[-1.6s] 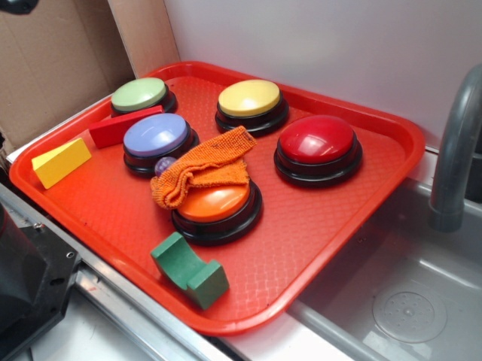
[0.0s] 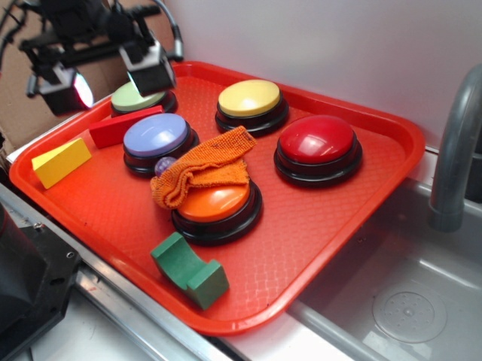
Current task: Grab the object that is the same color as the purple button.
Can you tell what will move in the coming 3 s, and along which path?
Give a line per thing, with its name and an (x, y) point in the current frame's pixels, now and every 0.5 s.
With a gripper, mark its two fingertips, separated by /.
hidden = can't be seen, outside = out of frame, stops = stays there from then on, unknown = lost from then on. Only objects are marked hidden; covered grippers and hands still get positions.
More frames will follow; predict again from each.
small purple ball: (166, 168) (166, 168) (166, 168) (165, 169) (159, 165) (147, 142) (136, 117)
robot's right gripper: (89, 111)/(155, 94) (126, 148)/(186, 130) (134, 176)/(191, 157) (142, 186)/(196, 168) (148, 186)/(184, 174) (136, 149)/(174, 144) (119, 113)/(154, 120)

